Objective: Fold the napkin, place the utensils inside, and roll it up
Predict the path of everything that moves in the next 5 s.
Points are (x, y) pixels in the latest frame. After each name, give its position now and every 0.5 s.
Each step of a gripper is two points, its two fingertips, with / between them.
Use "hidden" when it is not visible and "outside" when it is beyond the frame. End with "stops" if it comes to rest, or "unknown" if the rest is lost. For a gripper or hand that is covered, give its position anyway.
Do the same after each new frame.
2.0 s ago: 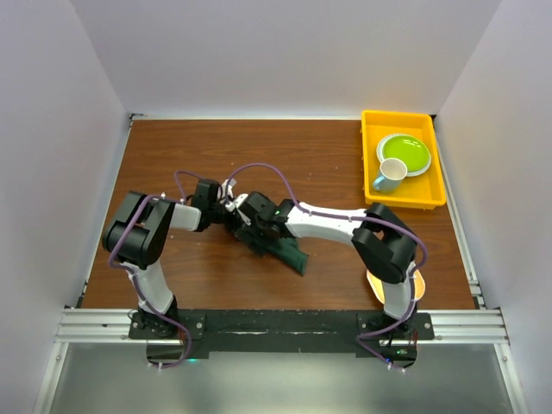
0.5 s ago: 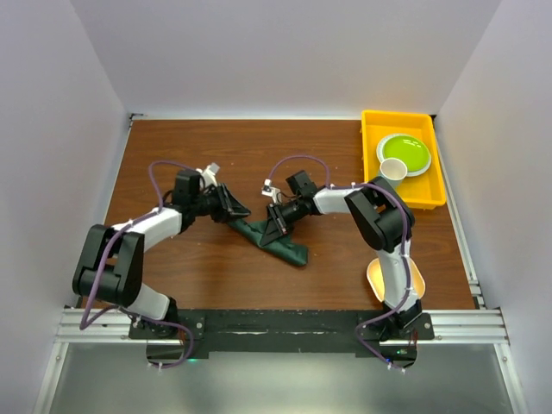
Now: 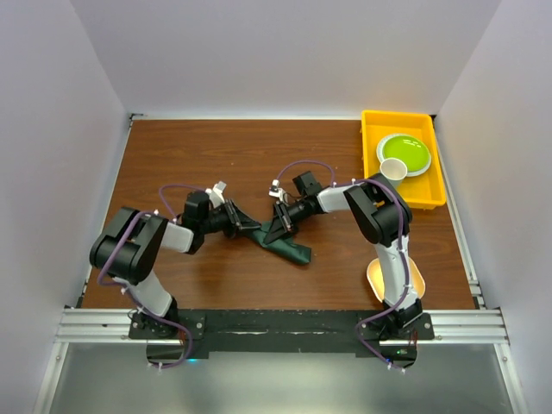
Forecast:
robot's left gripper: (260, 225)/(261, 225) (261, 228)/(262, 228) (263, 226)/(263, 226) (263, 227)/(263, 227) (263, 228)/(263, 228) (261, 229)/(262, 228) (237, 206)/(241, 203) (264, 208)/(266, 207) (262, 224)/(264, 223) stops
robot's right gripper: (266, 243)/(267, 243) (267, 238)/(274, 239) (292, 247)/(305, 241) (291, 244)/(308, 230) (261, 248)/(275, 229) (268, 243)/(273, 237) (270, 233)/(272, 231) (270, 234)/(272, 234) (270, 232)/(277, 232) (290, 240)/(304, 235) (293, 243)/(310, 229)

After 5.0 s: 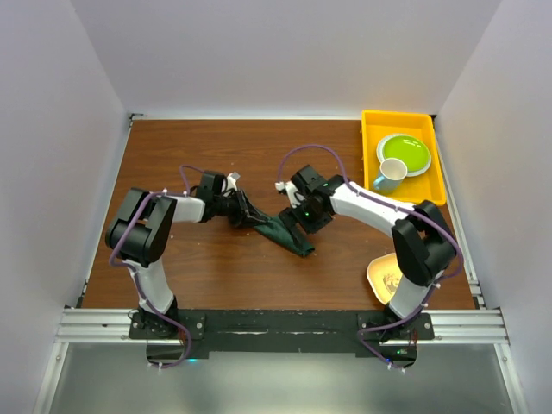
robot's left gripper: (263, 222)/(264, 220) (263, 222)/(264, 221) (263, 222)/(264, 220) (247, 206)/(250, 203) (263, 202)/(265, 199) (264, 213)/(267, 211) (264, 213)/(266, 211) (265, 212)/(266, 210) (264, 214)/(266, 212) (258, 207)/(262, 204) (258, 192)/(261, 189)
robot's right gripper: (296, 245)/(313, 232) (264, 236)/(280, 216) (269, 240)/(280, 226) (267, 233)/(269, 231) (264, 231)/(266, 232) (268, 233)/(269, 234) (276, 231)/(285, 231) (289, 238)/(305, 228) (261, 242)/(277, 220) (266, 229)/(270, 225) (266, 226)/(268, 226)

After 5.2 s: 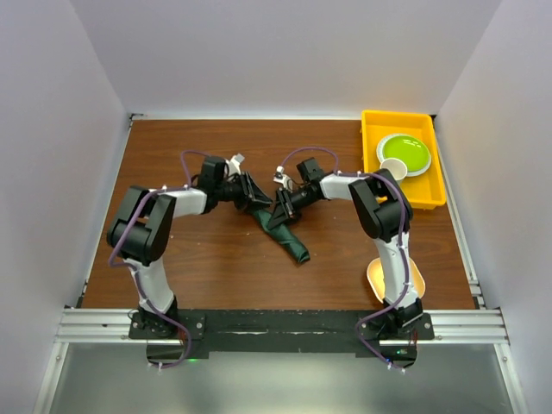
dark green rolled napkin: (279, 230) (286, 229) (291, 224) (288, 226) (286, 228) (286, 228) (286, 228) (286, 228) (286, 227) (285, 225) (290, 222)
robot's left gripper: (269, 204)/(271, 201) (269, 209)/(271, 207) (269, 208)/(271, 206) (269, 198)/(272, 196) (271, 197)/(273, 195) (271, 206)/(273, 204) (267, 198)/(271, 196) (246, 193)/(250, 190) (239, 192)/(243, 189) (239, 195)/(242, 191) (269, 197)/(271, 194)
robot's right gripper: (268, 228)/(271, 229) (267, 223)/(278, 227) (288, 228)/(309, 220) (297, 242)/(316, 236) (295, 237)/(317, 230) (306, 247)/(328, 239) (289, 236)/(310, 218) (278, 235)/(292, 214) (283, 238)/(293, 223) (285, 230)/(289, 225) (284, 227)/(288, 226)

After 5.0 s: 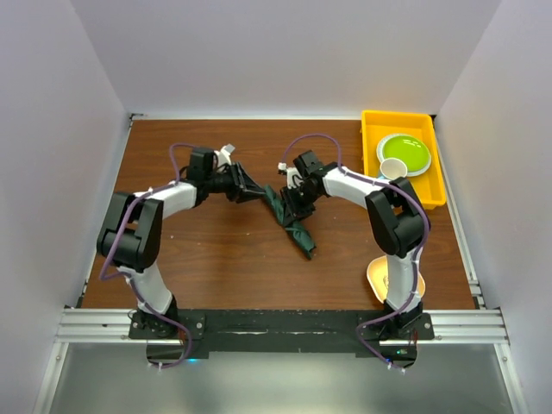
robot's left gripper: (262, 195)/(265, 192) (283, 199)/(283, 199) (270, 195)/(270, 194) (278, 201)/(278, 201) (271, 187)/(271, 187) (286, 208)/(286, 208) (284, 213)/(284, 213) stops
robot's right gripper: (284, 226)/(289, 225) (280, 229)/(285, 229) (280, 229)/(285, 229) (280, 228)/(285, 229) (281, 228)/(285, 229) (280, 228)/(286, 228) (281, 227)/(301, 226) (287, 236)/(289, 236) (287, 245)/(289, 245) (288, 258)/(290, 258) (284, 269)/(286, 268)

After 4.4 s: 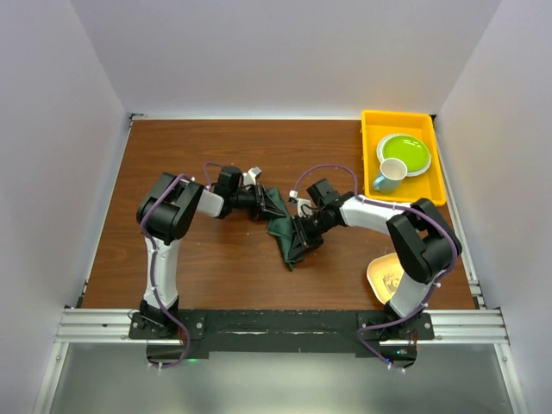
dark green rolled napkin: (283, 228) (282, 228) (281, 228) (281, 228) (281, 227) (281, 227) (281, 228) (282, 228) (287, 228) (306, 231) (335, 238)
robot's left gripper: (284, 214)/(284, 214) (284, 214)/(284, 214) (287, 203)/(287, 202) (279, 189)/(280, 188) (278, 183)/(279, 181) (266, 188)/(276, 183) (264, 217)/(279, 213) (268, 225)/(280, 221) (275, 224)/(280, 223) (301, 228)/(305, 227) (332, 234)/(335, 232)
robot's right gripper: (289, 258)/(290, 258) (284, 269)/(286, 268) (283, 237)/(286, 237) (281, 239)/(284, 239) (278, 233)/(289, 234) (292, 199)/(316, 201) (318, 205)/(343, 207) (317, 212)/(342, 213) (317, 209)/(342, 210) (319, 202)/(344, 203) (323, 199)/(350, 199)

